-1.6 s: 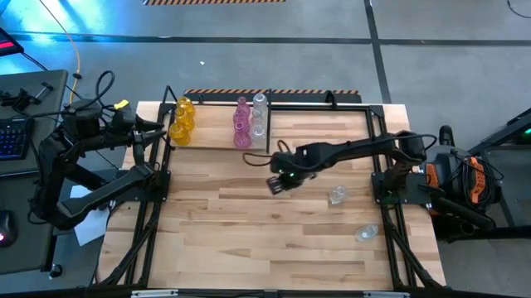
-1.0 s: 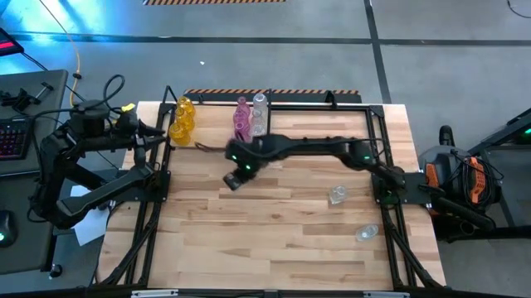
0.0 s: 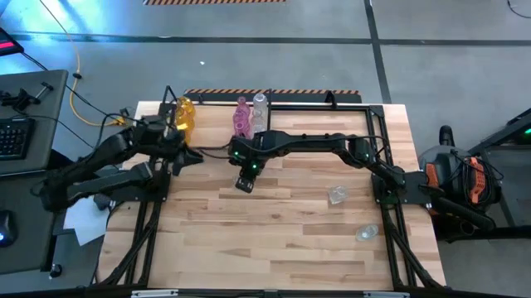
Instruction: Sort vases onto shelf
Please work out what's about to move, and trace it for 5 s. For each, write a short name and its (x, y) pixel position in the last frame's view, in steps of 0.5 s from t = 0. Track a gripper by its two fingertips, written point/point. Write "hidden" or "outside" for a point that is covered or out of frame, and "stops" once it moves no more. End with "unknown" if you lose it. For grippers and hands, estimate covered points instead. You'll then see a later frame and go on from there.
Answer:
robot's left gripper: (202, 157)/(203, 161) (221, 176)/(221, 179) (223, 180)/(224, 182) (233, 187)/(233, 189) (236, 186)/(237, 188) (236, 188)/(237, 189) (227, 180)/(228, 182) (232, 165)/(232, 168) (240, 178)/(239, 181) (242, 175)/(238, 187) (244, 179)/(240, 191)
robot's right gripper: (243, 181)/(243, 181) (245, 182)/(245, 182) (246, 182)/(246, 182) (246, 182)/(246, 182) (245, 184)/(245, 184) (244, 187)/(245, 183) (234, 177)/(235, 173) (244, 144)/(246, 139) (266, 132)/(269, 127) (272, 122)/(276, 117) (278, 107)/(282, 103)

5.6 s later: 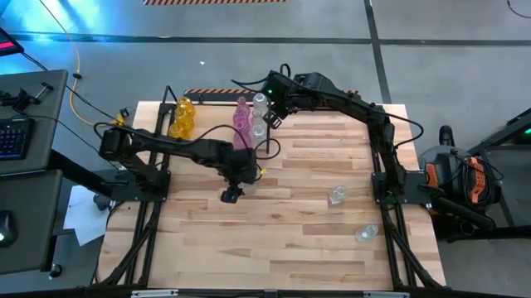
clear glass vase: (246, 185) (244, 183) (238, 179) (226, 168) (217, 148) (212, 133) (212, 125) (212, 116) stops
robot's left gripper: (245, 184)/(242, 195) (243, 180)/(240, 191) (235, 182)/(235, 183) (221, 170)/(221, 171) (211, 147)/(211, 149) (210, 126)/(210, 127) (212, 107)/(213, 108) stops

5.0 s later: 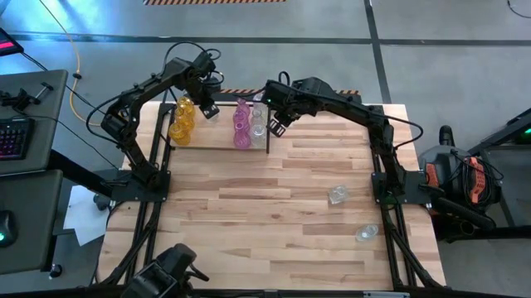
clear glass vase: (337, 195) (337, 195) (337, 195) (337, 195) (337, 195) (337, 195) (337, 195) (337, 195) (337, 195) (334, 197) (313, 198)
robot's left gripper: (209, 108)/(211, 110) (206, 104)/(210, 109) (207, 104)/(210, 109) (194, 113)/(197, 120) (186, 109)/(189, 116) (185, 112)/(188, 119) (185, 112)/(188, 119) (185, 112)/(188, 119) (184, 114)/(187, 120) (181, 115)/(184, 121) (184, 120)/(185, 127)
robot's right gripper: (282, 116)/(286, 112) (282, 116)/(286, 112) (282, 121)/(285, 116) (285, 166)/(288, 161) (308, 192)/(312, 188) (337, 194)/(342, 192) (336, 192)/(341, 190) (332, 187)/(337, 184) (335, 190)/(340, 188) (334, 194)/(338, 192) (311, 194)/(312, 193)

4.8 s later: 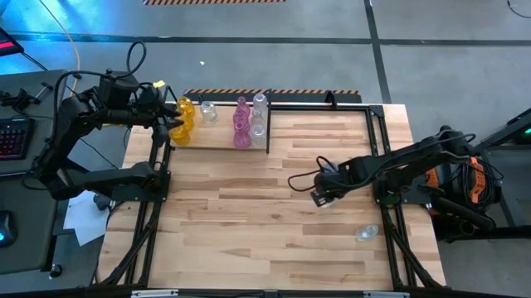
clear glass vase: (329, 199) (290, 195) (252, 189) (233, 186) (233, 189) (236, 190) (238, 192) stops
robot's left gripper: (180, 115)/(183, 122) (183, 120)/(185, 127) (185, 140)/(187, 146) (198, 161)/(200, 166) (214, 174)/(216, 179) (222, 182)/(224, 187) (226, 184)/(229, 189) (226, 184)/(228, 189) (226, 183)/(226, 189) (234, 177)/(233, 184) (238, 190)/(237, 197)
robot's right gripper: (324, 196)/(328, 194) (285, 198)/(285, 197) (251, 181)/(251, 181) (232, 184)/(232, 184) (233, 184)/(233, 184) (236, 185)/(236, 185) (236, 186)/(236, 185) (235, 184)/(236, 183) (234, 172)/(234, 170) (239, 129)/(240, 127) (259, 112)/(260, 110)

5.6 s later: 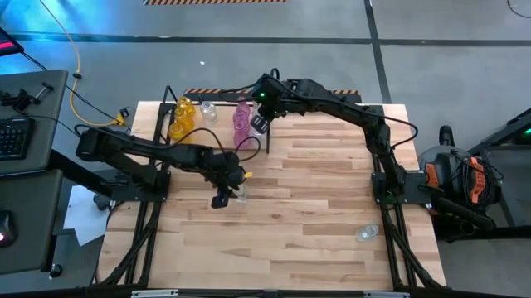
clear glass vase: (239, 194) (235, 193) (232, 191) (226, 188) (213, 175) (210, 152) (210, 131) stops
robot's left gripper: (238, 191)/(237, 198) (237, 193)/(236, 200) (228, 189)/(228, 194) (221, 189)/(221, 190) (208, 174)/(208, 175) (210, 138)/(210, 138) (204, 130)/(205, 131) (207, 128)/(208, 129) (207, 128)/(209, 129) (206, 126)/(209, 129) (212, 122)/(214, 124)
robot's right gripper: (262, 110)/(263, 108) (259, 120)/(261, 118) (258, 132)/(260, 130) (272, 120)/(274, 118) (279, 125)/(281, 123) (279, 125)/(281, 123) (281, 125)/(283, 123) (284, 125)/(286, 123) (284, 125)/(286, 123) (284, 124)/(286, 122) (287, 115)/(289, 113)

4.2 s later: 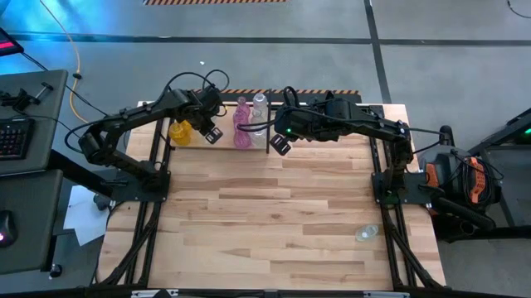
robot's left gripper: (206, 126)/(209, 129) (205, 128)/(208, 131) (211, 133)/(212, 133) (204, 140)/(204, 140) (207, 143)/(207, 143) (203, 136)/(203, 136) (201, 130)/(201, 130) (202, 129)/(202, 129) (208, 134)/(208, 134) stops
robot's right gripper: (284, 124)/(286, 122) (284, 124)/(286, 122) (287, 115)/(289, 113) stops

